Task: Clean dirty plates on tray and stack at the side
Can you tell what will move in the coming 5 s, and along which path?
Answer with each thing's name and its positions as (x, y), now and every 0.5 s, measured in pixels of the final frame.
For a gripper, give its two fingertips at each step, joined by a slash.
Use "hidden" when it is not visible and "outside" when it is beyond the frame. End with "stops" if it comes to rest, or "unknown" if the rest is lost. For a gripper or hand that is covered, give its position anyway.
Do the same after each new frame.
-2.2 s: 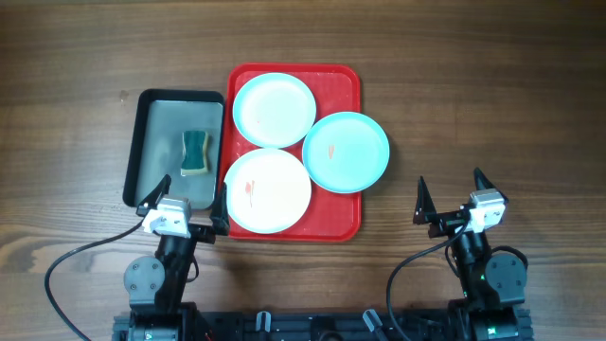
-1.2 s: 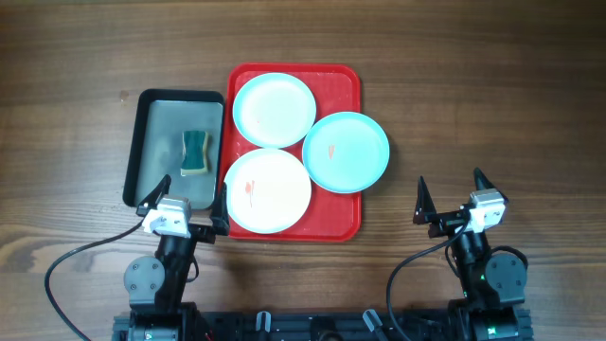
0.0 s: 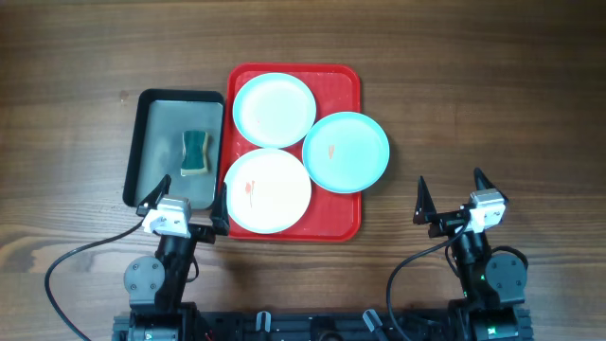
robot's right gripper: (422, 177)/(474, 169) (423, 177)/(473, 170) (423, 177)/(472, 170) (423, 177)/(473, 170) (426, 173)/(477, 166) (408, 138)/(456, 132) (377, 121)/(384, 120) (289, 169)/(323, 163) (296, 183)/(310, 183) (302, 185)/(317, 186) (306, 186)/(316, 186)

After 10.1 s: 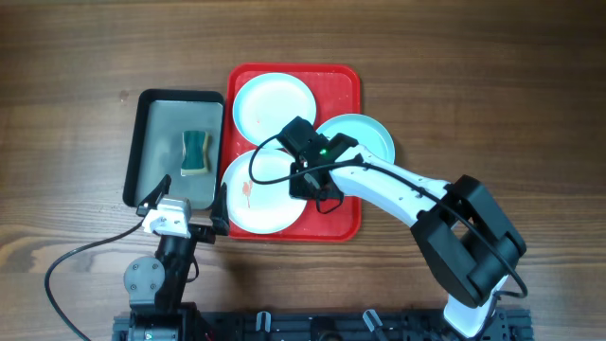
green and yellow sponge: (195, 152) (195, 152) (195, 152) (195, 152) (195, 152) (195, 152) (195, 152) (195, 152) (194, 154) (187, 137) (178, 116)
robot's left gripper: (171, 176)/(222, 184) (171, 176)/(222, 184) (163, 178)/(213, 181) (144, 144)/(201, 144) (165, 130)/(198, 127) (177, 149)/(205, 147) (181, 143)/(204, 141) (188, 151)/(203, 149) (197, 154)/(197, 154) (175, 125)/(176, 125) (171, 112)/(172, 112)

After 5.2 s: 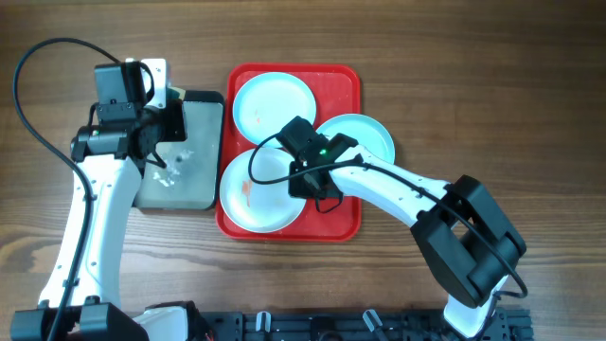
green and yellow sponge: (174, 107) (180, 127) (182, 133) (181, 133) (181, 134) (180, 129) (183, 126) (198, 140) (224, 156) (235, 166) (238, 173)
robot's left gripper: (172, 112)/(172, 112) (184, 133)/(184, 133) (181, 132)/(182, 132) (182, 139)/(183, 139) (178, 133)/(178, 133) (177, 128)/(177, 128) (184, 131)/(184, 131) (213, 134)/(213, 134) (233, 157)/(233, 157) (239, 161)/(239, 161) (242, 171)/(242, 171)

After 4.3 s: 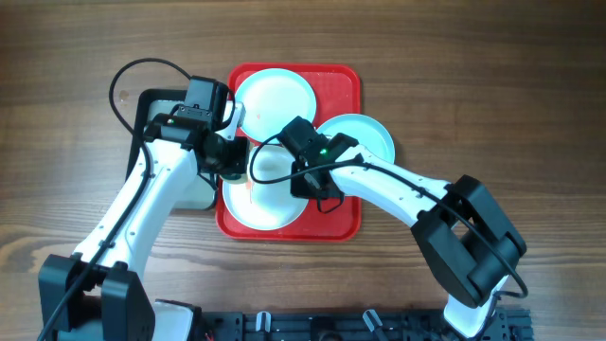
green and yellow sponge: (234, 164) (238, 170) (240, 177) (241, 179) (243, 181) (244, 183) (248, 186) (264, 193) (278, 200) (248, 142) (208, 116)
robot's left gripper: (238, 161)/(238, 161) (241, 168)/(242, 168) (243, 178)/(243, 178) (244, 183)/(244, 183) (248, 183)/(248, 183) (251, 186)/(251, 186) (255, 190)/(255, 190) (275, 198)/(275, 198) (286, 203)/(286, 203) (251, 141)/(251, 141) (208, 112)/(208, 112)
robot's right gripper: (309, 189)/(310, 189) (309, 189)/(310, 189) (309, 190)/(309, 190) (308, 190)/(308, 190) (308, 190)/(308, 190) (307, 190)/(308, 190) (306, 190)/(307, 190) (306, 190)/(306, 190) (304, 190)/(304, 190) (294, 193)/(302, 193) (298, 195)/(302, 195)

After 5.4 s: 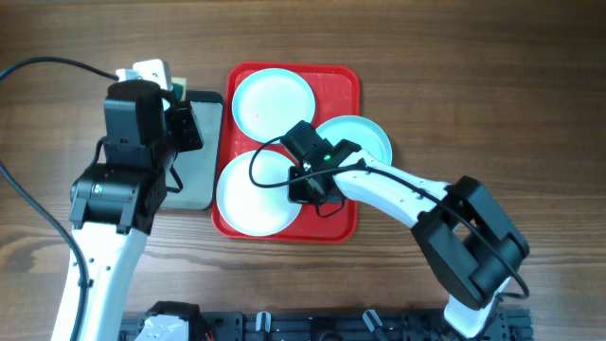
white plate: (259, 193) (259, 184) (234, 135) (200, 107) (176, 95) (170, 92) (176, 95) (191, 93) (254, 79) (363, 73) (399, 81)
green and yellow sponge: (175, 95) (166, 92) (150, 92) (131, 92) (117, 93) (114, 92) (116, 92) (116, 92) hidden (201, 107) (192, 107)
robot's left gripper: (177, 107)/(177, 107) (172, 108)/(172, 108) (154, 101)/(155, 101) (153, 101)/(153, 101) (120, 108)/(120, 108) (125, 106)/(125, 106) (125, 106)/(125, 106) (138, 104)/(138, 104) (161, 101)/(161, 101) (199, 111)/(199, 111) (186, 112)/(187, 112)
robot's right gripper: (301, 196)/(302, 196) (306, 183)/(306, 183) (282, 136)/(282, 136) (240, 109)/(240, 109) (223, 78)/(224, 78) (208, 74)/(209, 74) (216, 74)/(217, 74) (224, 78)/(224, 78) (305, 63)/(305, 63) (411, 69)/(411, 69) (460, 93)/(460, 93)

